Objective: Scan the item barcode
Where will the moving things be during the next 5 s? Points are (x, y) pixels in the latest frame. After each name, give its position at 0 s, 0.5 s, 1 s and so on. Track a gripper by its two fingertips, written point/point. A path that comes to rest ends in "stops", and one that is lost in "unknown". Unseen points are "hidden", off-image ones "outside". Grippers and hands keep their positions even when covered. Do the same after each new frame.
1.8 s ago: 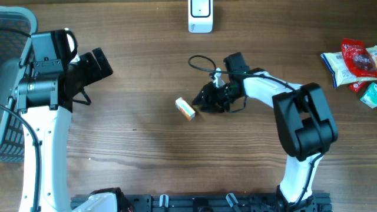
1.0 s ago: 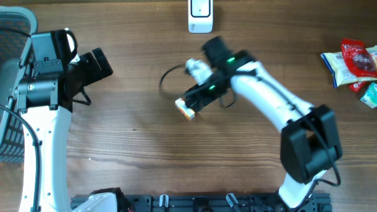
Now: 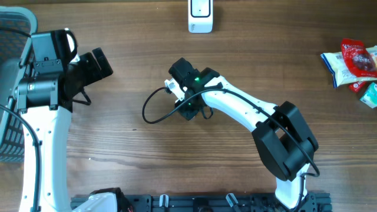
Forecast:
small orange and white pack: hidden (186, 109) hidden (189, 98) (202, 87) (223, 71) (224, 88) (224, 101) stops
robot's right gripper: (183, 113)/(189, 107) (183, 113)/(189, 107) (183, 114)/(190, 108) (185, 110)/(187, 109) (210, 78)/(211, 79) (224, 74)/(224, 75) (223, 102)/(225, 105) (230, 101)/(245, 111) (216, 111)/(239, 105) (210, 115)/(229, 104) (215, 113)/(229, 104)

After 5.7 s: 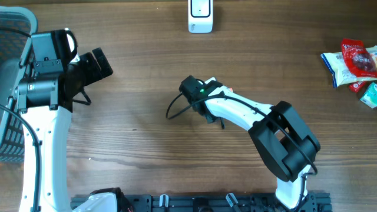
small orange and white pack: (225, 99) hidden (204, 95) (210, 94) stops
robot's right gripper: (226, 108)/(227, 108) (188, 103)/(189, 103) (207, 99)/(208, 99) (203, 99)/(215, 101) (227, 70)/(240, 76) (291, 77)/(310, 96) (289, 86)/(307, 105) (287, 86)/(305, 105) (284, 87)/(301, 107) (273, 87)/(291, 105) (262, 88)/(282, 103)

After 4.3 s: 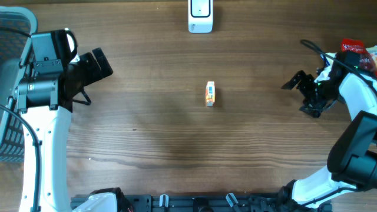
small orange and white pack: (210, 94) (210, 94) (210, 94) (210, 94) (210, 94) (210, 94) (202, 94) (196, 94) stops
robot's right gripper: (282, 87)/(299, 107) (262, 87)/(282, 103) (260, 90)/(280, 105) (232, 92)/(245, 97) (229, 95)/(229, 95) (223, 94)/(223, 94) (210, 91)/(211, 92) (193, 93)/(209, 98) (196, 92)/(214, 98) (195, 94)/(207, 99) (197, 97)/(198, 98)

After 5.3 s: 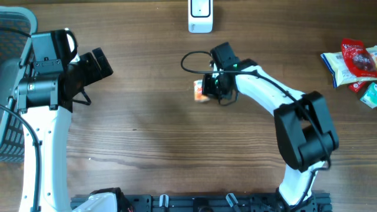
small orange and white pack: (201, 91) (218, 32) (216, 1) hidden hidden hidden hidden hidden hidden (359, 61) hidden
robot's right gripper: (206, 91)/(207, 92) (222, 31)/(223, 31) outside outside (206, 0)/(208, 0) (219, 1)/(220, 0) (343, 7)/(345, 8) (376, 61)/outside (360, 50)/outside (369, 21)/outside (264, 52)/(296, 67)

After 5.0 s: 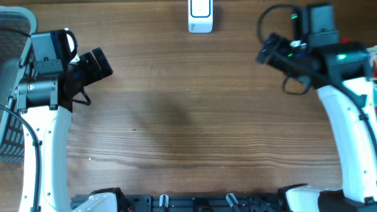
robot's right gripper: (264, 52)/(296, 67) (257, 83)/(294, 92) (255, 83)/(291, 92) (252, 86)/(289, 87) (269, 87)/(306, 81) (256, 114)/(286, 101) (258, 117)/(289, 104) (266, 112)/(298, 103) (267, 110)/(299, 104) (272, 109)/(304, 106) (272, 109)/(305, 105)

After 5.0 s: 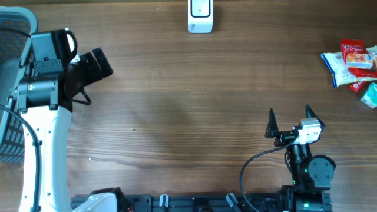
robot's left gripper: (73, 75)/(105, 61) (73, 75)/(105, 61) (73, 75)/(105, 61) (73, 75)/(105, 61) (73, 75)/(105, 61) (72, 75)/(104, 61) (73, 90)/(105, 77) (99, 112)/(127, 105) (101, 120)/(129, 117) (99, 111)/(128, 111) (100, 109)/(129, 110)

